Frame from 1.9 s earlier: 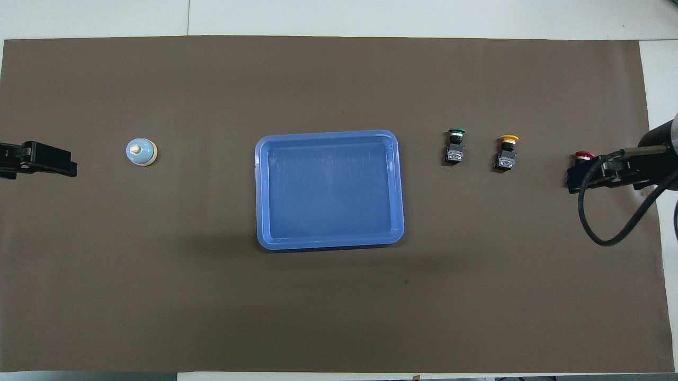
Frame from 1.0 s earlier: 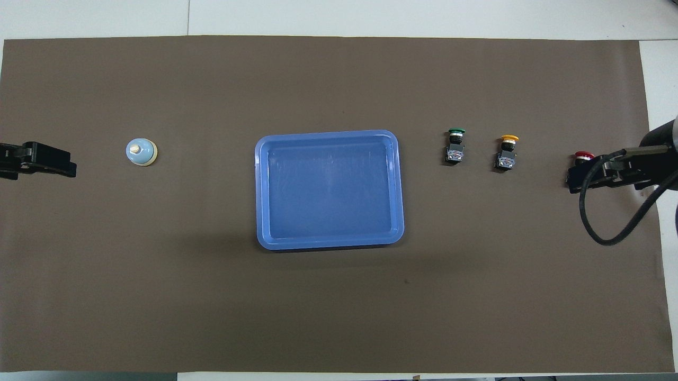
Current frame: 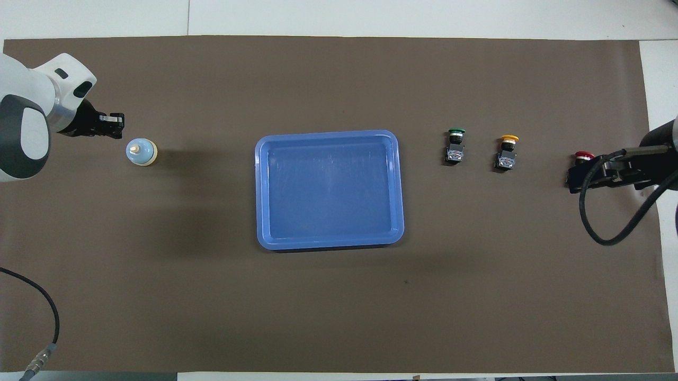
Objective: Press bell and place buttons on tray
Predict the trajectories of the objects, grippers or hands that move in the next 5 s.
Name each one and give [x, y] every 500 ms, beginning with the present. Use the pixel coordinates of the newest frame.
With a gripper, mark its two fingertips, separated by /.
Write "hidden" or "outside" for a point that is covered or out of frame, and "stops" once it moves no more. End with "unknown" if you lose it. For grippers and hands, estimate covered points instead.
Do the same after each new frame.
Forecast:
robot's left gripper: [112, 134]/[112, 134] [121, 142]/[120, 142] [129, 149]/[128, 149] [128, 151]/[128, 151] [94, 147]/[94, 147] [53, 171]/[39, 173] [60, 174]/[1, 180] [71, 172]/[11, 176] [77, 184]/[18, 188] stops
robot's right gripper: [637, 182]/[575, 185] [637, 182]/[575, 185] [637, 182]/[575, 185] [637, 182]/[575, 185] [637, 182]/[575, 185] [637, 182]/[575, 185] [638, 183]/[577, 187] [620, 177]/[562, 181] [575, 175]/[526, 174] [517, 163]/[476, 160] [484, 156]/[447, 153]

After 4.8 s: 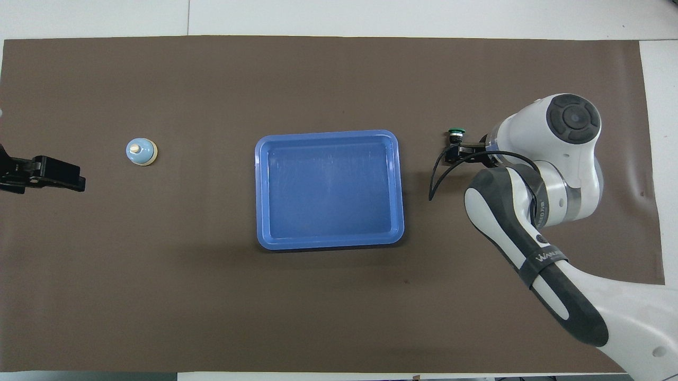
green push button: [454, 146] [454, 146] [454, 146] [454, 145] [434, 140] [391, 145] [364, 173] [364, 182] stops
robot's right gripper: [492, 161]/[454, 157] [477, 148]/[441, 144] [467, 147]/[434, 143] [459, 145]/[444, 142] [460, 137]/[444, 135] [393, 159]/[377, 154] [372, 176]/[357, 171] [374, 183]/[359, 178] [396, 180]/[362, 165] [475, 153]/[437, 139] [528, 153]/[490, 142]

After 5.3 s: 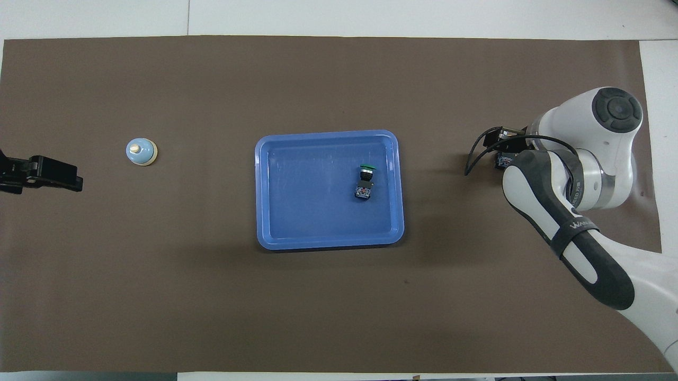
yellow push button: [507, 152] [507, 152] [497, 147] [450, 146] [368, 157] hidden hidden hidden [320, 192] stops
robot's right gripper: [526, 158]/[490, 147] [513, 158]/[494, 153] [507, 156]/[491, 152] [467, 142]/[449, 138] [384, 168]/[366, 164] [345, 181]/[329, 177] [337, 192]/[321, 188] [334, 198]/[311, 191] [379, 180]/[342, 164] [506, 143]/[463, 131] [596, 146]/[552, 140]

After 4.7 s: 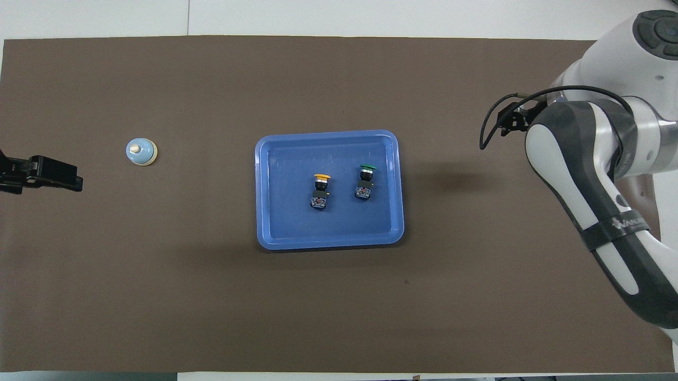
red push button: hidden hidden [580, 169] [579, 169] [566, 165] [531, 155] hidden hidden hidden hidden hidden
robot's right gripper: [551, 140]/[507, 131] [611, 159]/[570, 151] [609, 170]/[570, 162] [599, 171]/[562, 163] [582, 172]/[565, 169] [567, 158]/[549, 156] [469, 154]/[449, 152] [357, 195]/[338, 192] [315, 209]/[297, 206] [299, 216]/[281, 214] [294, 222]/[277, 220]

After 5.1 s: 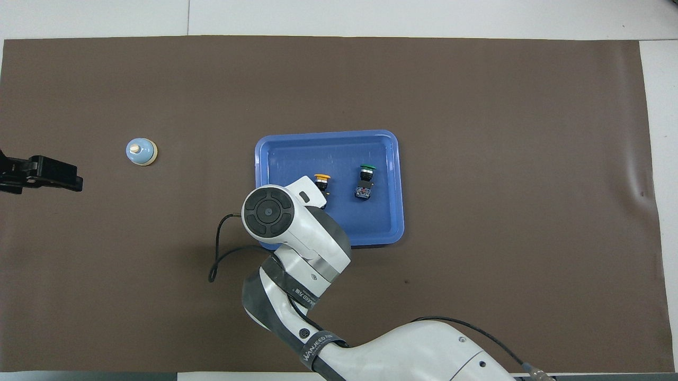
robot's left gripper: [72, 185]/[13, 190] [72, 185]/[13, 190] [72, 185]/[13, 190] [72, 185]/[13, 190] [72, 185]/[13, 190] [72, 185]/[13, 190] [73, 171]/[35, 174] [94, 142]/[94, 142] [115, 141]/[115, 141] [125, 145]/[125, 145] [128, 146]/[127, 146]
robot's right gripper: [296, 222]/[276, 219] [312, 217]/[275, 209] [418, 156]/[374, 146] [520, 132]/[472, 134] [606, 140]/[552, 147] [668, 164]/[606, 170] [665, 170]/[603, 175] stops

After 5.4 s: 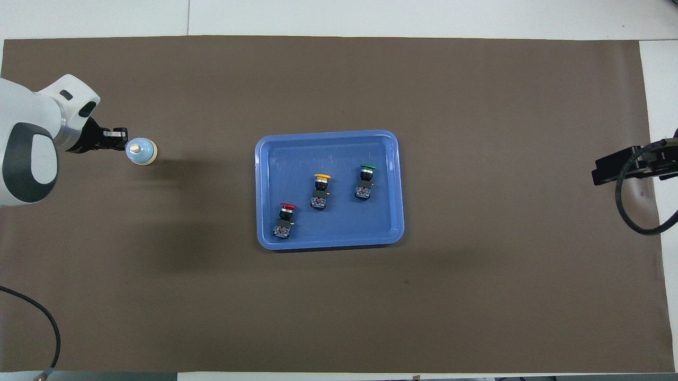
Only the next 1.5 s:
robot's left gripper: [118, 146]/[117, 146] [84, 149]/[45, 154] [67, 167]/[11, 174] [69, 175]/[12, 181]

